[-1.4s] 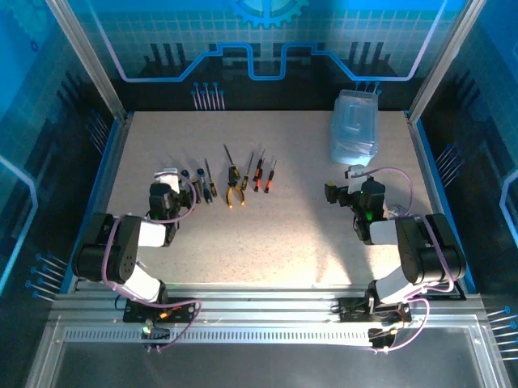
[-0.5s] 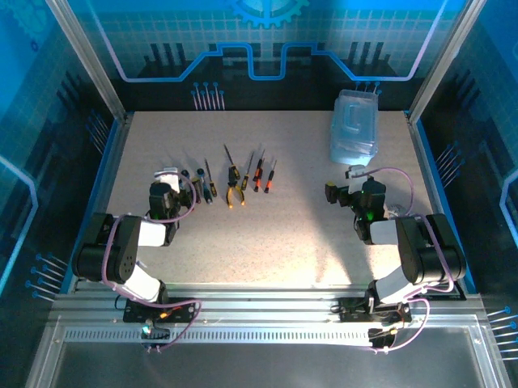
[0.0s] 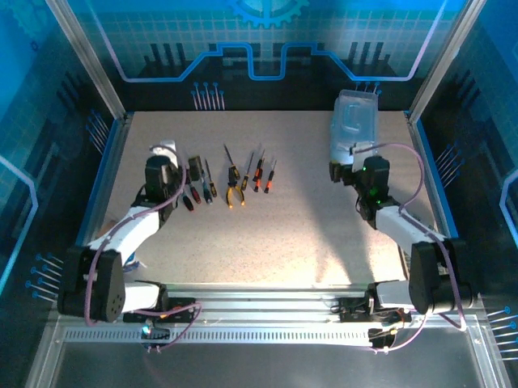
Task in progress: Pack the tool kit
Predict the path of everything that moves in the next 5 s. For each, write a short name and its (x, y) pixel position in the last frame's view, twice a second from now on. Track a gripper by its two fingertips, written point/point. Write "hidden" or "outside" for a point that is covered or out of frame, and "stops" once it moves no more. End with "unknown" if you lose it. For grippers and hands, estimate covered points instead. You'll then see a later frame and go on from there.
blue toolbox with clear lid: (355, 128) (354, 126) (353, 125) (351, 126) (342, 140) (332, 153) (323, 165) (317, 172) (310, 179) (304, 183) (304, 183)
robot's left gripper: (165, 161)/(194, 159) (168, 167)/(197, 165) (174, 173)/(203, 171) (177, 173)/(205, 172) (178, 173)/(206, 172) (178, 173)/(207, 172) (182, 174)/(211, 175) (188, 177)/(216, 178) (191, 179)/(219, 180) stops
robot's right gripper: (336, 162)/(365, 158) (344, 126)/(373, 129) (351, 137)/(377, 143) (350, 126)/(375, 134) (352, 121)/(375, 133) (348, 135)/(370, 147) (316, 175)/(342, 182) (314, 162)/(341, 162) (308, 163)/(333, 161) (302, 168)/(326, 166) (299, 174)/(323, 170)

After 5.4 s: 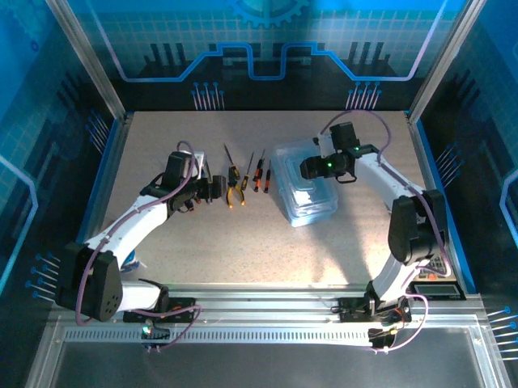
blue toolbox with clear lid: (304, 183) (302, 194) (300, 193) (301, 192) (299, 192) (297, 192) (297, 192) (298, 191) (299, 190) (299, 190) (304, 188)
robot's left gripper: (194, 182)/(221, 183) (197, 182)/(223, 184) (202, 182)/(229, 184) (205, 182)/(231, 184) (208, 181)/(235, 184) (239, 173)/(260, 169) (273, 176)/(289, 170) (282, 180)/(299, 172) (285, 177)/(302, 168) (286, 177)/(304, 165) (291, 174)/(305, 160)
robot's right gripper: (304, 172)/(321, 170) (312, 185)/(322, 190) (313, 189)/(319, 196) (321, 187)/(329, 198) (327, 177)/(341, 187) (316, 168)/(336, 171) (309, 169)/(324, 172) (306, 169)/(315, 171) (305, 167)/(312, 169) (307, 167)/(312, 168) (309, 163)/(314, 165)

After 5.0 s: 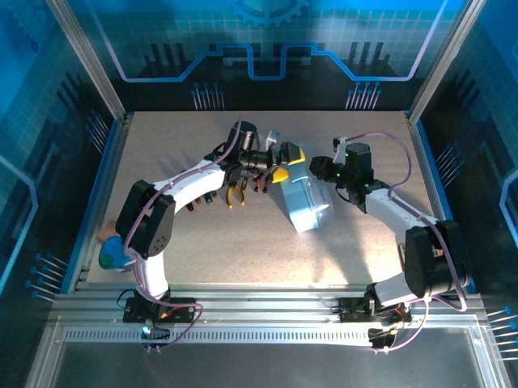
blue toolbox with clear lid: (304, 188) (305, 187) (304, 187) (304, 187) (310, 190) (319, 194) (319, 194) (316, 189) (311, 185) (307, 185) (303, 184)
robot's left gripper: (291, 174)/(305, 160) (291, 172)/(301, 158) (294, 170)/(304, 158) (292, 172)/(303, 165) (294, 172)/(304, 165) (289, 191)/(302, 181) (264, 174)/(286, 169) (235, 182)/(261, 180) (234, 186)/(259, 183) (253, 175)/(275, 172) (283, 168)/(301, 164)
robot's right gripper: (309, 163)/(314, 165) (311, 162)/(316, 164) (309, 163)/(314, 164) (309, 165)/(314, 166) (310, 162)/(316, 163) (299, 171)/(310, 172) (320, 186)/(348, 188) (316, 184)/(342, 187) (313, 179)/(332, 180) (314, 175)/(328, 179) (317, 175)/(328, 180)

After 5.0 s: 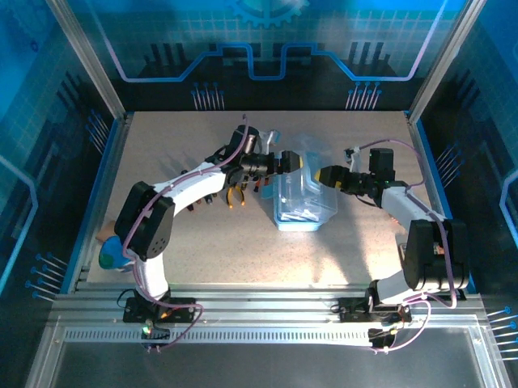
robot's left gripper: (283, 168)/(301, 164) (292, 161)/(308, 156) (300, 155)/(316, 150) (307, 150)/(323, 146) (309, 150)/(324, 145) (308, 151)/(324, 147) (291, 147)/(307, 144) (264, 181)/(284, 179) (257, 193)/(279, 191) stops
robot's right gripper: (317, 175)/(328, 180) (317, 174)/(332, 179) (327, 166)/(353, 164) (305, 187)/(334, 176) (302, 185)/(332, 175) (310, 184)/(334, 176) (313, 183)/(334, 176) (313, 183)/(335, 176) (313, 183)/(335, 176) (314, 182)/(336, 175) (317, 178)/(339, 172)

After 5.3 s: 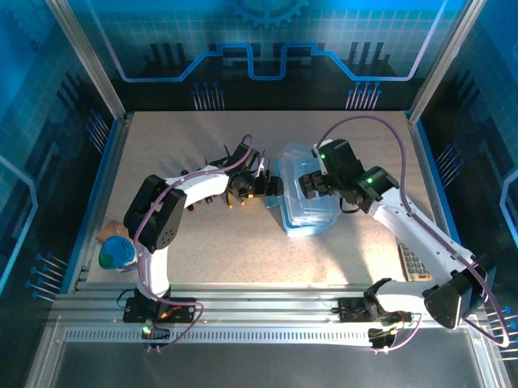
blue toolbox with clear lid: (308, 189) (309, 188) (310, 187) (313, 186) (319, 185) (326, 188) stops
robot's left gripper: (258, 194)/(280, 192) (258, 194)/(281, 192) (259, 193)/(282, 192) (261, 192)/(283, 191) (261, 193)/(284, 192) (261, 193)/(284, 192) (252, 182)/(276, 182) (208, 178)/(235, 176) (217, 194)/(232, 193) (223, 199)/(228, 199) (223, 198)/(224, 198)
robot's right gripper: (308, 182)/(338, 171) (293, 189)/(320, 176) (295, 186)/(323, 175) (321, 170)/(352, 165) (356, 166)/(389, 166) (368, 173)/(403, 173) (334, 176)/(365, 169) (294, 182)/(320, 171) stops

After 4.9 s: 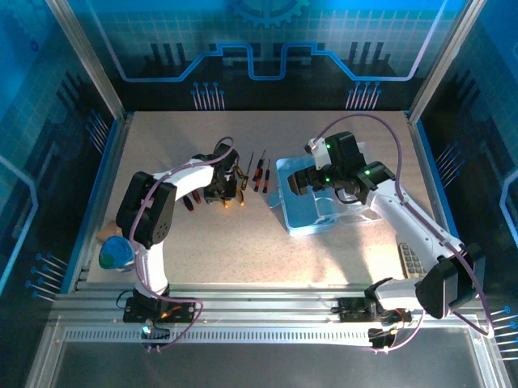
yellow-handled pliers: (233, 188) (244, 174) (255, 161) (269, 154) (299, 165) (291, 183) (289, 186) (293, 189) (296, 193) stops
robot's left gripper: (225, 198)/(225, 198) (225, 173)/(225, 173) (253, 170)/(254, 170) (258, 168)/(259, 168) (206, 170)/(234, 169) (196, 184)/(224, 182) (196, 186)/(224, 184) (196, 186)/(224, 184) (181, 196)/(208, 190) (171, 199)/(185, 193) (172, 189)/(183, 185)
robot's right gripper: (293, 181)/(318, 171) (280, 175)/(302, 167) (257, 169)/(267, 167) (273, 165)/(274, 165) (304, 177)/(305, 177) (293, 191)/(295, 191) (289, 195)/(291, 194) (282, 195)/(297, 192) (264, 190)/(287, 177) stops

